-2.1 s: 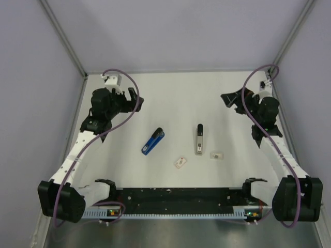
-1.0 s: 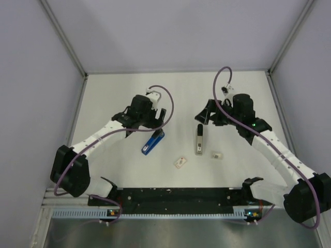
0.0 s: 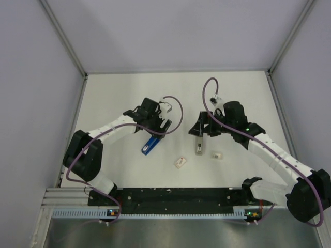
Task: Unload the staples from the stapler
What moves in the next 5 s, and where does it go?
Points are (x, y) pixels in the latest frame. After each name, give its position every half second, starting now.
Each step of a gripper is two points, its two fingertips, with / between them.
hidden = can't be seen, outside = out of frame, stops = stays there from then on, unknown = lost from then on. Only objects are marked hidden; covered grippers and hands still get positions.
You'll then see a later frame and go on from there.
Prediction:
blue stapler: (153, 142) (153, 141) (156, 140) (160, 138) (161, 144) (163, 144) (164, 143) (164, 141) (162, 136) (158, 127) (151, 120)
robot's left gripper: (153, 128)/(164, 136) (155, 134)/(160, 138) (157, 135)/(160, 138) (161, 130)/(164, 134) (164, 135)/(167, 139) (165, 136)/(168, 140) (165, 135)/(168, 139) (164, 134)/(167, 138) (163, 124)/(167, 128) (158, 109)/(162, 113) (152, 99)/(157, 103)
robot's right gripper: (189, 132)/(201, 131) (189, 133)/(201, 132) (189, 134)/(201, 133) (184, 134)/(195, 133) (181, 131)/(188, 131) (176, 132)/(181, 131) (174, 133)/(177, 133) (175, 132)/(175, 132) (178, 129)/(178, 129) (177, 126)/(177, 126) (171, 126)/(171, 126)

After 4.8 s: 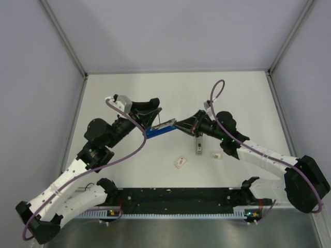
blue stapler: (155, 122) (144, 117) (135, 116) (131, 114) (137, 106) (137, 113) (139, 130) (144, 132) (147, 131) (147, 129) (147, 134)
robot's left gripper: (155, 101)/(160, 106) (144, 92)/(150, 96) (134, 86)/(140, 90) (128, 81)/(135, 84) (132, 79)/(139, 82) (136, 86)/(143, 88) (139, 104)/(145, 106) (144, 108)/(150, 110) (147, 110)/(153, 111) (146, 107)/(151, 108) (150, 103)/(156, 104)
robot's right gripper: (175, 126)/(175, 126) (164, 129)/(164, 129) (151, 132)/(151, 132) (147, 132)/(147, 133) (143, 149)/(143, 153) (159, 138)/(162, 140) (169, 137)/(170, 137) (161, 130)/(161, 130) (151, 131)/(151, 131) (149, 133)/(149, 133) (146, 141)/(146, 141)

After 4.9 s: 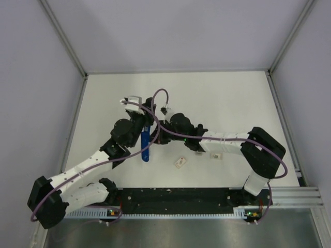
blue stapler: (146, 134) (150, 133) hidden hidden (165, 96) (167, 106) (161, 110) (154, 112) (150, 113) stops
robot's left gripper: (149, 103)/(155, 104) (155, 99)/(161, 100) (153, 95)/(159, 96) (170, 79)/(176, 81) (170, 74)/(176, 76) (169, 96)/(174, 97) (166, 102)/(171, 104) (155, 105)/(160, 106) (143, 107)/(157, 108) (160, 96)/(176, 98) (185, 125)/(202, 127)
robot's right gripper: (146, 140)/(146, 140) (145, 142)/(145, 142) (164, 127)/(164, 127) (178, 126)/(178, 126) (183, 130)/(183, 130) (183, 134)/(183, 134) (182, 135)/(182, 135) (189, 131)/(193, 131) (190, 131)/(195, 131) (202, 123)/(210, 123) (222, 119)/(235, 122)

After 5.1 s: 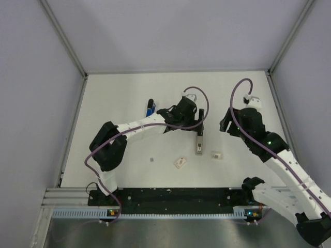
grey and black stapler: (199, 140) (199, 140) (199, 140) (199, 140) (195, 140) (188, 142) (192, 144) (188, 149) (187, 153) (185, 153) (181, 146)
robot's left gripper: (186, 127)/(203, 128) (192, 127)/(209, 128) (192, 128)/(208, 131) (196, 129)/(204, 131) (196, 129)/(201, 130) (190, 130)/(195, 132) (197, 134)/(200, 139) (192, 139)/(193, 144) (193, 142)/(194, 147) (190, 139)/(191, 143) (185, 125)/(186, 128)
robot's right gripper: (222, 122)/(235, 125) (220, 128)/(234, 130) (219, 129)/(232, 132) (219, 130)/(231, 132) (219, 131)/(230, 133) (218, 131)/(229, 132) (210, 130)/(219, 128) (204, 137)/(208, 133) (197, 145)/(200, 140) (196, 152)/(198, 147) (193, 155)/(195, 151)

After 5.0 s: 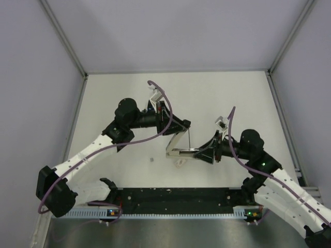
grey and black stapler: (181, 146) (178, 135) (175, 124) (171, 121) (171, 120) (176, 123) (181, 114) (181, 107) (173, 101) (165, 110) (161, 115)
small strip of staples: hidden hidden hidden hidden (177, 148) hidden (178, 133) stops
robot's left gripper: (185, 124)/(186, 127) (183, 103)/(185, 105) (184, 95)/(186, 96) (175, 91)/(178, 90) (175, 92)/(179, 91) (177, 96)/(182, 95) (180, 96)/(185, 97) (175, 89)/(180, 90) (171, 85)/(176, 86) (163, 102)/(168, 102) (160, 106)/(165, 106)
robot's right gripper: (193, 155)/(195, 151) (186, 153)/(188, 151) (178, 146)/(180, 146) (171, 141)/(174, 143) (169, 138)/(172, 140) (171, 136)/(177, 137) (182, 128)/(190, 128) (188, 128)/(196, 128) (189, 129)/(197, 128) (189, 132)/(198, 131) (188, 132)/(197, 132)

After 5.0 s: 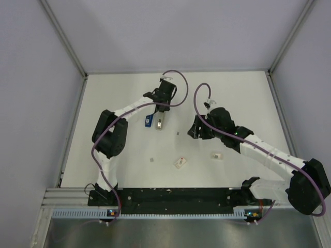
robot's left gripper: (160, 106)/(165, 107) (156, 105)/(167, 106) (147, 110)/(159, 110) (128, 120)/(141, 119) (126, 128)/(137, 128) (134, 132)/(145, 133) (135, 132)/(146, 133) stops
robot's right gripper: (188, 132)/(197, 132) (188, 134)/(198, 133) (179, 142)/(189, 139) (163, 150)/(172, 144) (172, 139)/(181, 132) (173, 141)/(179, 131) (174, 138)/(178, 129) (175, 138)/(178, 132) (176, 135)/(177, 133) (177, 134)/(178, 133) (183, 131)/(184, 130)

